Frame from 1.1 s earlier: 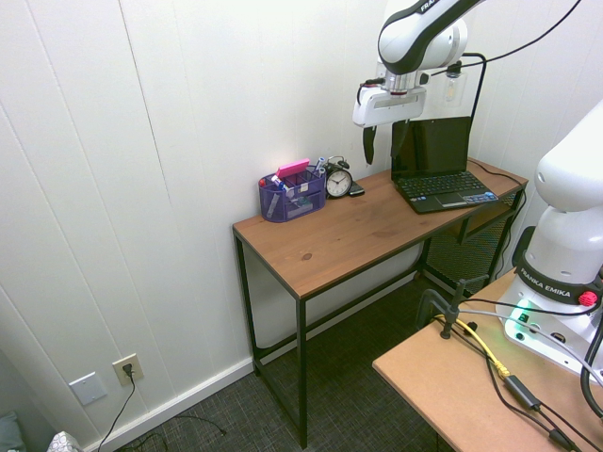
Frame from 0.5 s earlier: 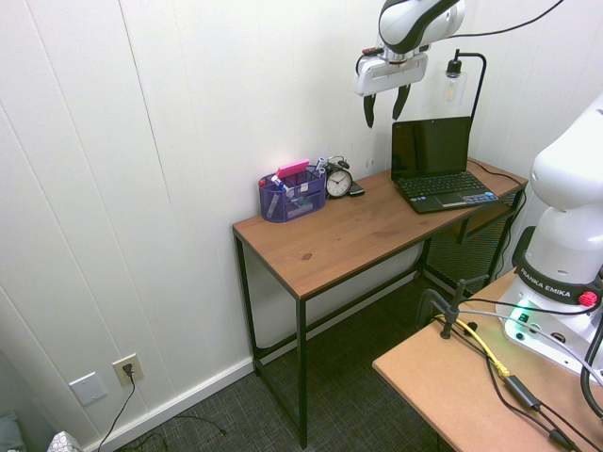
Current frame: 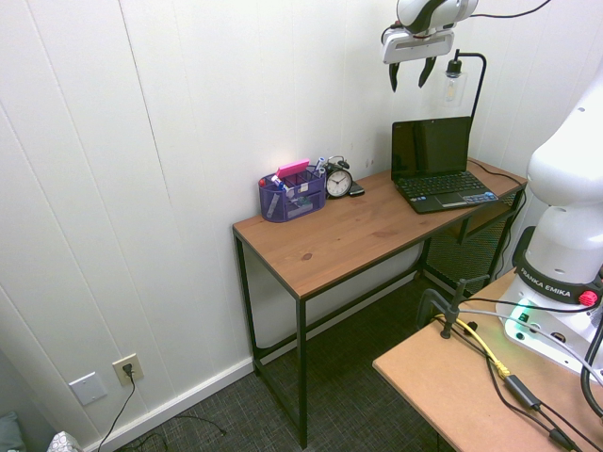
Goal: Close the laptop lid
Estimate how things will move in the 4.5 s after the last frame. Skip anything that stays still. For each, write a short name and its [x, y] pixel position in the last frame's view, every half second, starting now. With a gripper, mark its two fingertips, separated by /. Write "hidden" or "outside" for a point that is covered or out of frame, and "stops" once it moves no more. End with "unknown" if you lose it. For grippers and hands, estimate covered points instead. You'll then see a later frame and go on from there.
black laptop: [439, 167] [439, 167] [439, 167] [439, 167] [439, 167] [440, 167] [441, 168] [444, 176] [446, 185] [446, 190]
robot gripper: [394, 91]/[420, 88] [409, 105]/[435, 102] [415, 119]/[438, 118] [422, 125]/[438, 124] [429, 128]/[436, 127] [433, 129]/[436, 129] [436, 134]/[438, 134] [442, 149]/[444, 149] [448, 166]/[450, 166] [454, 183]/[456, 183]

